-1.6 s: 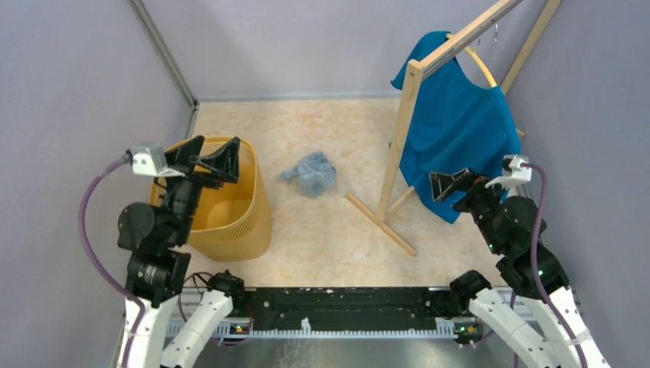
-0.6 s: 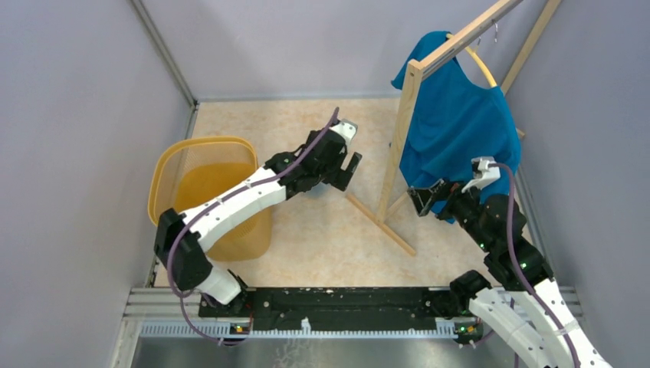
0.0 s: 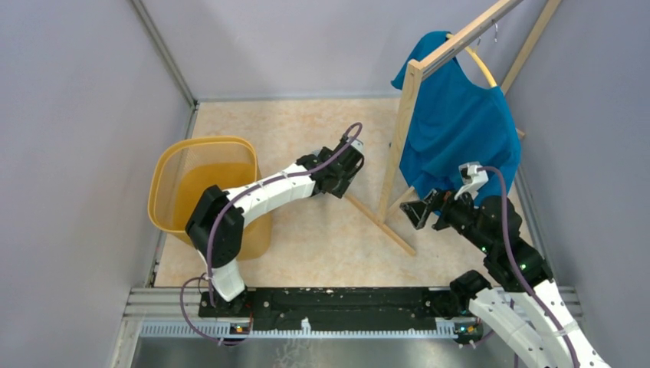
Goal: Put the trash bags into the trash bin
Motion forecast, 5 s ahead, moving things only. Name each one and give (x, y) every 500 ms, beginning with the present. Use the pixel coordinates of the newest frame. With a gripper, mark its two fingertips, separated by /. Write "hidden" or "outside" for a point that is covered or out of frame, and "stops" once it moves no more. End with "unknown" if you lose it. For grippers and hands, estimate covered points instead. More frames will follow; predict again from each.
pale blue plastic trash bag: (312, 174) (328, 195) (345, 216) (352, 231) (353, 236) (358, 234) (361, 234) (360, 236) (360, 236) (367, 235) (371, 235)
yellow trash bin: (211, 198) (211, 198) (211, 198) (211, 198) (211, 198) (211, 198) (213, 197) (224, 195) (200, 197) stops
robot's left gripper: (318, 176)/(336, 187) (331, 184)/(331, 184) (347, 209)/(347, 209) (356, 219)/(356, 219) (363, 221)/(369, 223) (336, 222)/(357, 233) (330, 237)/(348, 244) (337, 241)/(357, 251) (321, 232)/(346, 244) (322, 235)/(345, 248) (333, 244)/(343, 250)
robot's right gripper: (402, 203)/(426, 198) (380, 225)/(398, 217) (350, 239)/(366, 230) (356, 222)/(374, 217) (358, 229)/(375, 227) (373, 228)/(389, 230) (376, 233)/(396, 233) (377, 231)/(396, 230) (365, 236)/(386, 235) (384, 231)/(384, 231) (388, 231)/(388, 231)

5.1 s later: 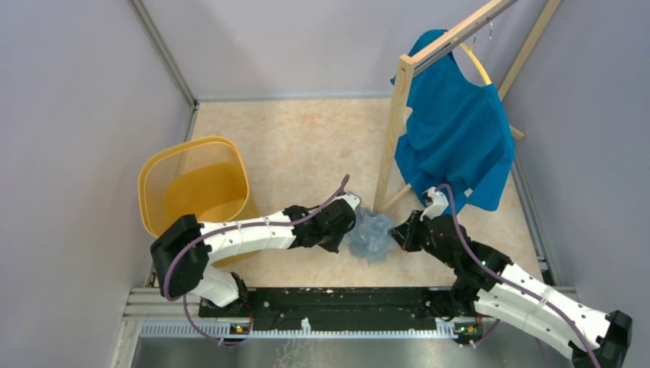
pale blue plastic trash bag: (371, 235) (353, 218) (343, 206) (344, 206) (340, 216) (324, 212) (307, 208) (316, 211) (319, 210) (320, 206) (321, 200)
robot's left gripper: (335, 241)/(337, 243) (300, 182)/(300, 182) (283, 155)/(283, 155) (290, 158)/(290, 158) (309, 165)/(309, 165) (277, 160)/(277, 160) (293, 152)/(293, 152) (325, 163)/(325, 163) (329, 173)/(329, 173) (330, 157)/(330, 157) (330, 153)/(330, 153)
robot's right gripper: (390, 231)/(390, 231) (397, 229)/(397, 229) (398, 232)/(398, 232) (394, 230)/(411, 232) (359, 243)/(379, 236) (370, 225)/(370, 225) (342, 243)/(354, 233) (340, 239)/(342, 238) (350, 221)/(357, 221) (340, 243)/(352, 238) (311, 238)/(329, 230)

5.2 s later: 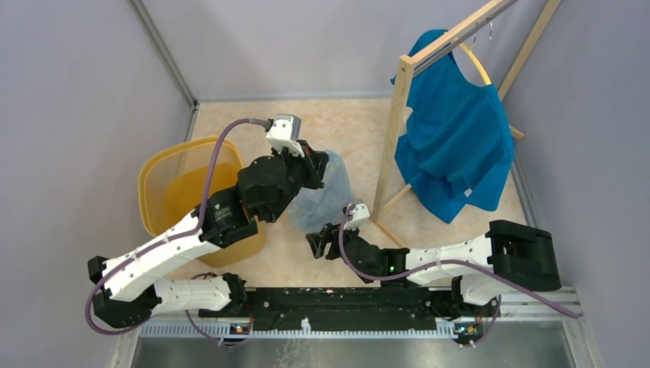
pale blue plastic trash bag: (321, 195) (325, 195) (327, 191) (312, 200) (314, 203) (322, 213) (329, 225) (349, 227) (351, 230) (337, 169) (339, 186)
robot's left gripper: (329, 153)/(329, 153) (328, 153)/(328, 153) (321, 158)/(321, 158) (290, 151)/(290, 151) (307, 156)/(307, 156) (339, 181)/(339, 181) (351, 200)/(360, 207) (317, 199)/(344, 215) (323, 209)/(337, 217) (336, 135)/(336, 135) (316, 195)/(316, 195)
robot's right gripper: (308, 233)/(325, 229) (321, 224)/(349, 221) (339, 210)/(340, 210) (353, 218)/(353, 218) (334, 239)/(351, 226) (339, 223)/(356, 208) (353, 203)/(359, 199) (384, 208)/(384, 208) (385, 210)/(385, 210) (373, 204)/(373, 204) (359, 213)/(359, 213)

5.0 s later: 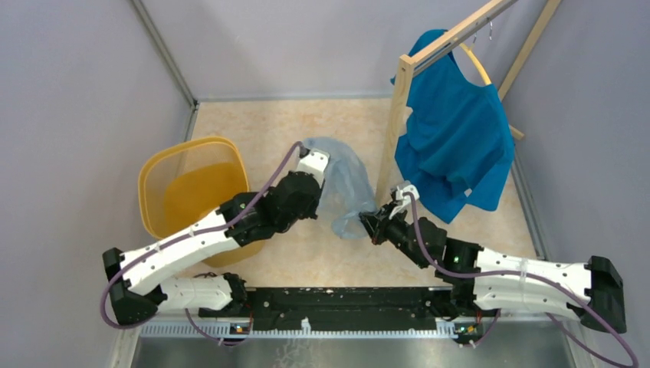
pale blue plastic trash bag: (339, 187) (324, 167) (311, 152) (308, 148) (334, 191) (338, 203) (338, 202) (338, 202) (338, 202) (351, 218) (369, 241)
robot's left gripper: (317, 192)/(317, 192) (299, 143)/(299, 143) (315, 156)/(315, 156) (311, 181)/(311, 181) (326, 173)/(326, 173) (327, 172)/(327, 172) (332, 165)/(332, 165) (327, 174)/(327, 174) (305, 169)/(335, 187) (242, 167)/(280, 167) (242, 184)/(263, 181)
robot's right gripper: (358, 214)/(358, 214) (365, 186)/(365, 186) (358, 203)/(358, 203) (362, 213)/(380, 205) (369, 224)/(391, 224) (376, 235)/(399, 238) (366, 251)/(381, 252) (382, 225)/(382, 225) (394, 213)/(394, 213) (408, 213)/(408, 213) (420, 196)/(420, 196)

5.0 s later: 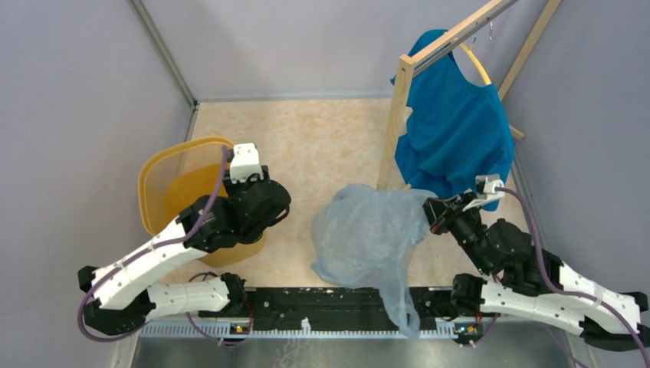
pale blue plastic trash bag: (370, 242) (396, 225) (399, 214) (388, 198) (408, 163) (365, 143) (294, 137) (312, 145) (313, 161) stops
yellow trash bin: (202, 200) (226, 191) (260, 177) (279, 178) (301, 181) (309, 181) (306, 181) stops
robot's left gripper: (245, 184)/(263, 182) (274, 176)/(276, 176) (310, 172)/(312, 173) (325, 183)/(328, 184) (335, 199)/(342, 204) (297, 179)/(316, 192) (239, 175)/(265, 191) (236, 157)/(268, 166) (262, 144)/(298, 154) (257, 101)/(293, 102) (264, 124)/(293, 134)
robot's right gripper: (419, 194)/(419, 194) (421, 173)/(421, 173) (394, 159)/(394, 159) (404, 127)/(404, 127) (405, 68)/(405, 68) (335, 33)/(335, 33) (295, 53)/(295, 53) (321, 54)/(321, 54) (305, 116)/(305, 116) (321, 124)/(321, 124) (333, 115)/(333, 115)

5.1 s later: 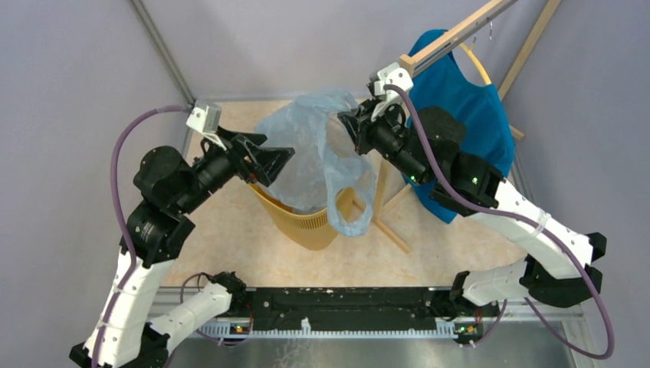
pale blue plastic trash bag: (313, 158) (312, 162) (315, 170) (322, 183) (323, 187) (323, 186) (322, 179) (322, 178) (320, 181) stops
robot's left gripper: (268, 134)/(294, 146) (254, 90)/(286, 84) (279, 133)/(297, 130) (287, 148)/(305, 146) (265, 118)/(292, 119) (249, 155)/(277, 153) (258, 180)/(275, 179) (237, 165)/(266, 167) (259, 132)/(282, 139) (277, 144)/(279, 144) (272, 155)/(273, 155)
robot's right gripper: (339, 113)/(339, 113) (337, 135)/(337, 135) (324, 119)/(324, 119) (315, 133)/(315, 133) (309, 132)/(309, 132) (305, 128)/(305, 128) (290, 112)/(290, 112) (285, 122)/(285, 122) (274, 130)/(275, 129) (272, 139)/(283, 130) (342, 166)/(364, 152)

